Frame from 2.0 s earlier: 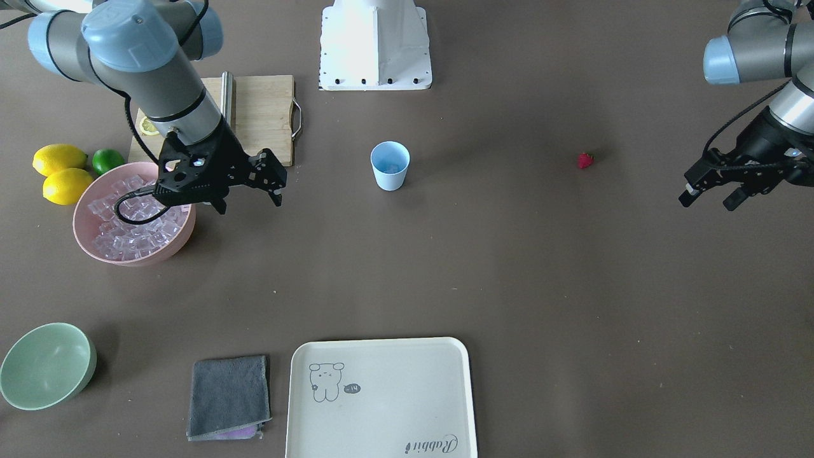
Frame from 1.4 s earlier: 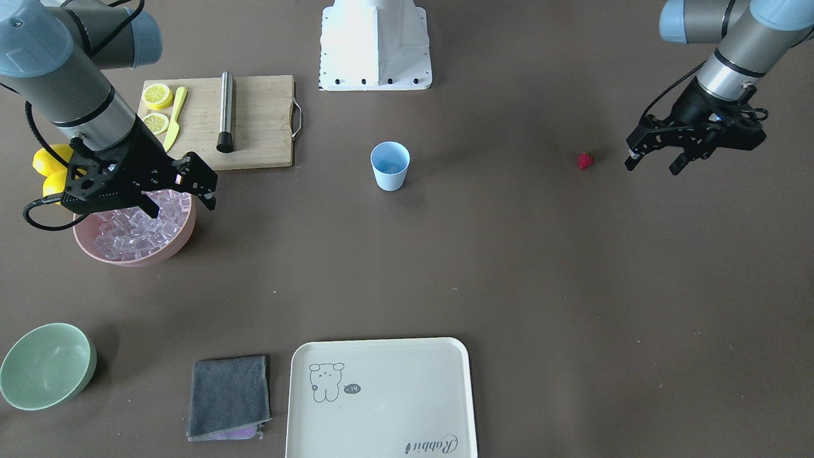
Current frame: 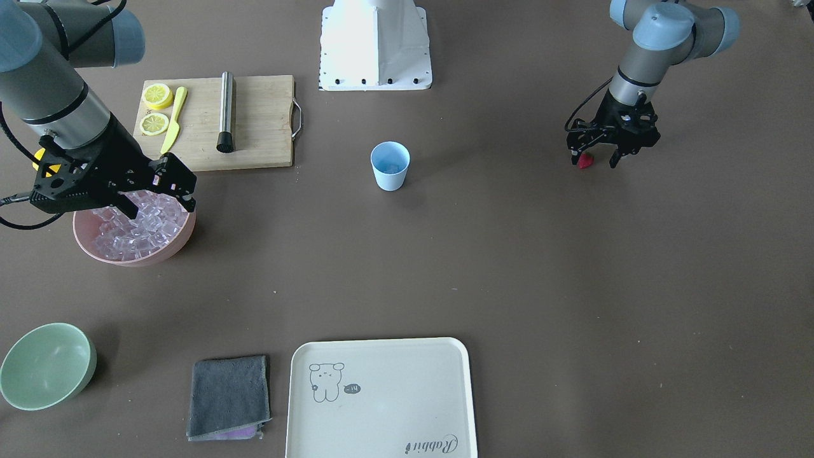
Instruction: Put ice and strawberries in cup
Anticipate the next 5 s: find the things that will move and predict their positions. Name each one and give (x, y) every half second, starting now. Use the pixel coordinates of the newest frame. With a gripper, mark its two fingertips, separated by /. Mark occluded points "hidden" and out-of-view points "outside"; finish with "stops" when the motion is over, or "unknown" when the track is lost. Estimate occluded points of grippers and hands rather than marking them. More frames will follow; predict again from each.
red strawberry: (585, 160) (585, 160) (586, 158) (588, 153) (585, 149) (513, 146) (441, 143) (389, 145) (390, 159) (386, 163) (384, 164)
robot's left gripper: (614, 163)/(578, 160) (608, 162)/(576, 159) (596, 162)/(581, 160) (605, 156)/(592, 154) (593, 150)/(580, 147) (482, 132)/(468, 131) (411, 130)/(397, 129) (399, 150)/(386, 149) (401, 164)/(388, 163) (405, 160)/(387, 157) (420, 151)/(377, 144)

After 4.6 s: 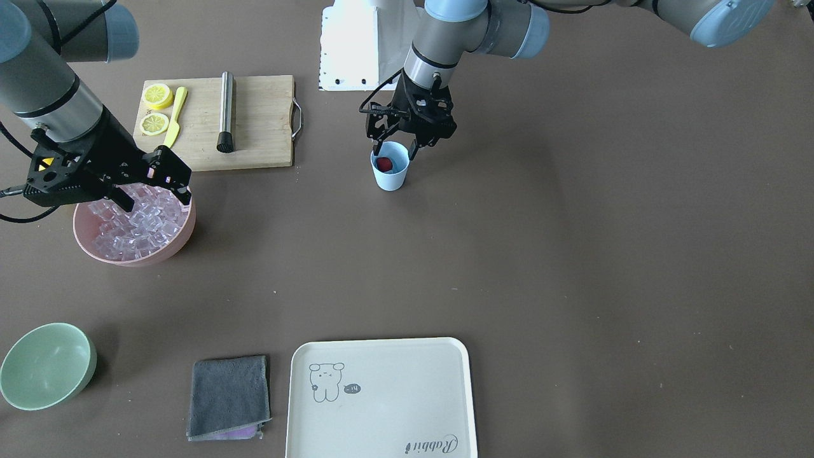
robot's left gripper: (410, 156)/(382, 153) (428, 155)/(383, 148) (535, 210)/(483, 205) (652, 262)/(595, 264) (758, 270)/(701, 280) outside/(808, 233) outside outside outside stops
robot's right gripper: (187, 202)/(135, 208) (186, 202)/(133, 208) (164, 206)/(109, 212) (64, 228)/(0, 237) outside outside outside outside stops

